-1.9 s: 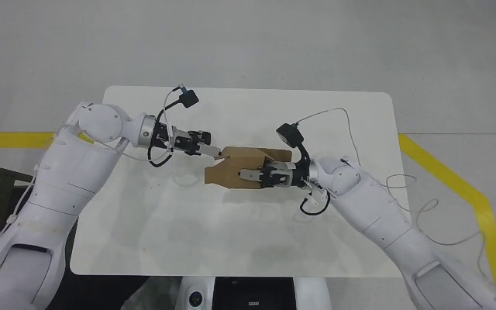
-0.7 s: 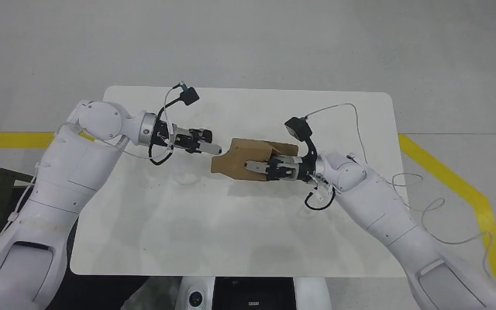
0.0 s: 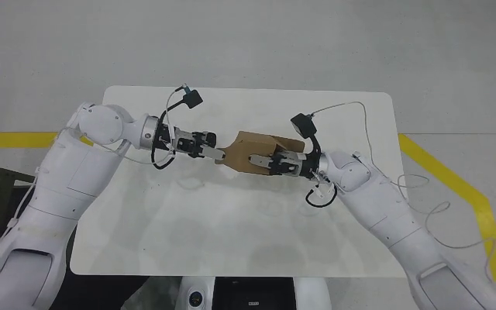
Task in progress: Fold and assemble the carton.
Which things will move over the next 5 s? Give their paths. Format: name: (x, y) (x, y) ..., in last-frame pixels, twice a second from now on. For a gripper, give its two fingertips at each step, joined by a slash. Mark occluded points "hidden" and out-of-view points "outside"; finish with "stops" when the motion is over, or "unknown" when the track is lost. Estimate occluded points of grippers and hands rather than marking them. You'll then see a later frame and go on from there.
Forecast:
brown cardboard carton: (258, 153) (255, 156) (253, 156) (249, 158) (245, 160) (250, 165) (253, 171) (252, 175) (257, 171) stops
robot's left gripper: (215, 145)/(224, 157) (212, 144)/(220, 154) (213, 147)/(221, 156) (216, 151)/(224, 159) (219, 153)/(227, 162) (209, 141)/(216, 150) (199, 128)/(210, 146) (199, 129)/(210, 153) (205, 135)/(217, 167) (209, 127)/(218, 173) (211, 134)/(220, 183)
robot's right gripper: (248, 158)/(248, 158) (244, 162)/(244, 162) (241, 163)/(241, 162) (233, 167)/(233, 166) (231, 167)/(231, 166) (240, 162)/(240, 161) (238, 172)/(238, 172) (238, 176)/(241, 173) (250, 181)/(256, 171) (266, 179)/(272, 165) (273, 183)/(279, 164)

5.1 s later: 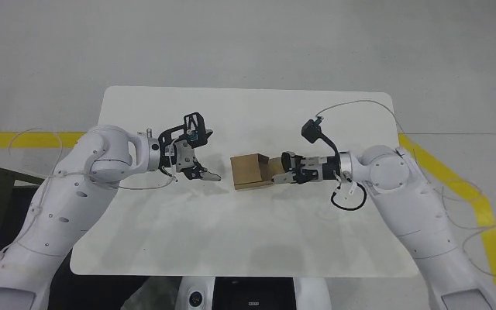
robot's left gripper: (211, 134)/(220, 183) (213, 138)/(221, 186) (220, 151)/(229, 198) (232, 149)/(243, 194) (239, 148)/(249, 193) (243, 151)/(250, 196) stops
robot's right gripper: (273, 181)/(280, 162) (276, 167)/(276, 167) (280, 176)/(280, 176) (275, 190)/(275, 190) (269, 180)/(269, 180) (259, 180)/(259, 180) (264, 178)/(264, 178) (276, 171)/(277, 171) (268, 175)/(268, 175) (258, 178)/(258, 178) (253, 180)/(253, 180)

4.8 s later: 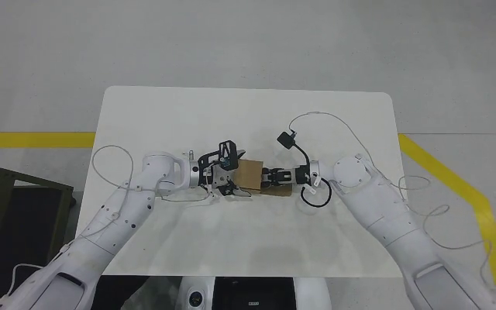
robot's right gripper: (255, 179)/(255, 179) (258, 178)/(258, 178) (280, 178)/(283, 178) (290, 179)/(297, 181) (281, 179)/(289, 182) (269, 179)/(274, 181) (260, 179)/(267, 179) (258, 176)/(265, 177) (259, 174)/(262, 176) (260, 176)/(262, 178) (262, 178)/(264, 179)

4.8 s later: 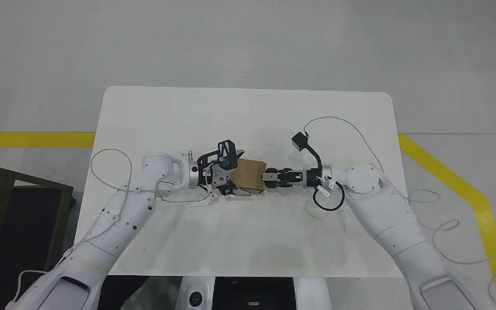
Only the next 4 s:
robot's left gripper: (243, 153)/(250, 198) (243, 153)/(249, 198) (243, 152)/(250, 198) (244, 153)/(250, 198) (244, 153)/(250, 198) (236, 143)/(245, 187) (203, 116)/(222, 154) (178, 96)/(202, 130) (171, 92)/(196, 124)
robot's right gripper: (261, 177)/(263, 178) (264, 178)/(266, 179) (262, 176)/(265, 177) (257, 175)/(261, 176) (265, 175)/(268, 175) (273, 170)/(277, 167) (313, 164)/(317, 140) (329, 146)/(352, 109) (334, 139)/(362, 101)

